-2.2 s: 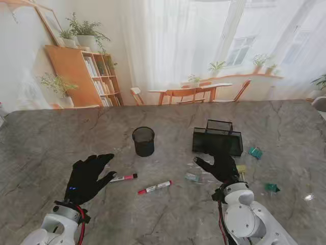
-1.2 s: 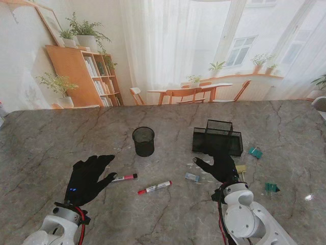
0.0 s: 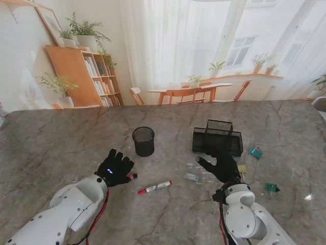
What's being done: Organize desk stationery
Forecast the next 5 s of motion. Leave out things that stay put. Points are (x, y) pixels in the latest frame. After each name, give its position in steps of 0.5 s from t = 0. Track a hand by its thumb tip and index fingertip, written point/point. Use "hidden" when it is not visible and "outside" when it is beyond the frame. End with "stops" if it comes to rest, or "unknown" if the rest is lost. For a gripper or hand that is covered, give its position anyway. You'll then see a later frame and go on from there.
pink marker with black cap: (121, 179) hidden hidden hidden hidden (126, 177) (126, 179) (127, 172) (128, 157) (133, 136) (136, 124)
left robot hand: (130, 179)/(133, 163) (134, 176)/(135, 165) (137, 174)/(137, 166) (138, 174)/(139, 166) (139, 174)/(140, 165) (138, 175)/(140, 166) (135, 176)/(136, 167) (134, 168)/(134, 159) (133, 152)/(132, 145) (135, 131)/(134, 124) (138, 116)/(136, 109)
right robot hand: (196, 158)/(205, 149) (197, 158)/(206, 148) (198, 157)/(207, 148) (200, 157)/(211, 148) (203, 156)/(216, 148) (204, 156)/(218, 148) (205, 155)/(219, 147) (207, 155)/(220, 147) (207, 155)/(221, 147) (207, 156)/(220, 148) (205, 157)/(217, 149)

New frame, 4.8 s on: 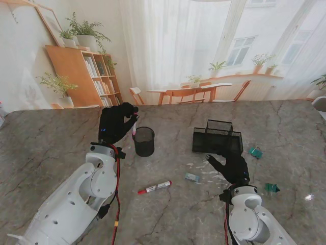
pink marker with black cap: (134, 124) (139, 124) (142, 131) (146, 138) stops
left robot hand: (137, 116)/(135, 109) (140, 116)/(138, 109) (142, 124)/(140, 116) (146, 129)/(142, 116) (151, 140)/(146, 120) (154, 160)/(152, 141) (158, 181)/(159, 163) (161, 191)/(164, 175) (164, 189)/(167, 175) (167, 186)/(171, 176) (164, 188)/(169, 177)
right robot hand: (206, 156)/(218, 149) (204, 158)/(214, 151) (203, 158)/(212, 152) (203, 158)/(213, 152) (204, 157)/(213, 151) (203, 156)/(213, 149) (202, 155)/(213, 147) (202, 154)/(214, 146) (204, 154)/(215, 146) stops

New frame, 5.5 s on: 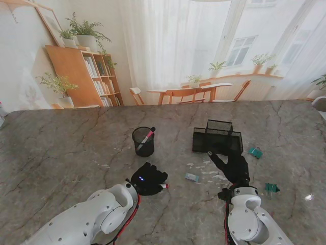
white marker with red cap: (152, 187) (149, 186) (149, 171) (147, 155) (145, 135) (143, 127) (144, 134) (145, 137) stops
left robot hand: (162, 189)/(167, 177) (158, 187)/(161, 175) (156, 170)/(155, 161) (152, 150)/(149, 142) (148, 130)/(144, 124) (145, 122)/(141, 116) (146, 127)/(143, 118) (149, 131)/(144, 112) (149, 145)/(146, 120) (146, 164)/(143, 140) (143, 171)/(140, 148)
right robot hand: (209, 153)/(217, 144) (209, 152)/(217, 144) (209, 152)/(216, 144) (209, 152)/(216, 145) (208, 153)/(214, 146) (205, 155)/(213, 147) (204, 155)/(212, 147) (204, 155)/(212, 147) (200, 155)/(209, 147) (194, 162)/(197, 151) (187, 179)/(187, 161)

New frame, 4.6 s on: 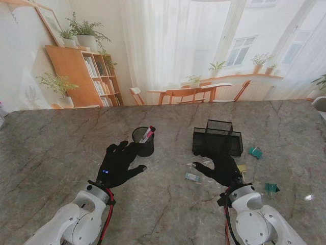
light blue eraser: (192, 177) (192, 177) (192, 177) (192, 177) (192, 177) (192, 177) (190, 176) (187, 172) (188, 170) (191, 169) (193, 165)
left robot hand: (146, 167)/(142, 144) (143, 171)/(140, 149) (140, 170)/(138, 149) stops
right robot hand: (193, 164)/(194, 152) (186, 183)/(185, 163) (186, 182)/(179, 163) (188, 182)/(183, 163) (187, 182)/(184, 165) (186, 181)/(184, 165) (185, 179)/(181, 166) (183, 176)/(178, 169) (185, 174)/(180, 173) (187, 173)/(182, 174) (189, 170)/(184, 170)

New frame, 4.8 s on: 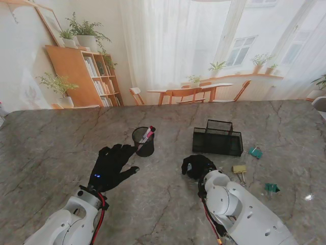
light blue eraser: (192, 168) (195, 161) (211, 146) (234, 137) (250, 131) hidden hidden hidden hidden (233, 139) (233, 139)
right robot hand: (188, 172)/(183, 173) (190, 165)/(185, 165) (208, 151)/(201, 150) (230, 142)/(224, 140) (246, 137)/(241, 135) (251, 137)/(247, 135) (248, 138)/(244, 136) (242, 138)/(239, 136) (238, 138)/(235, 136) (236, 138)/(232, 134) (235, 128)/(233, 119)

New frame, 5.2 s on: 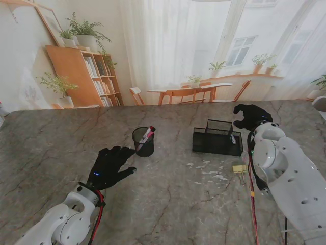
teal binder clip: hidden hidden (271, 189) (271, 189) (271, 189) (271, 189) (271, 189) (272, 189) (273, 190) (267, 182) (257, 170)
right robot hand: (234, 123)/(235, 112) (245, 151)/(244, 134) (256, 177)/(255, 155) (261, 184)/(265, 160) (260, 190)/(265, 168) (259, 192)/(266, 173) (258, 191)/(270, 179) (260, 192)/(270, 180) (265, 193)/(274, 182) (259, 185)/(268, 174) (250, 173)/(258, 163)

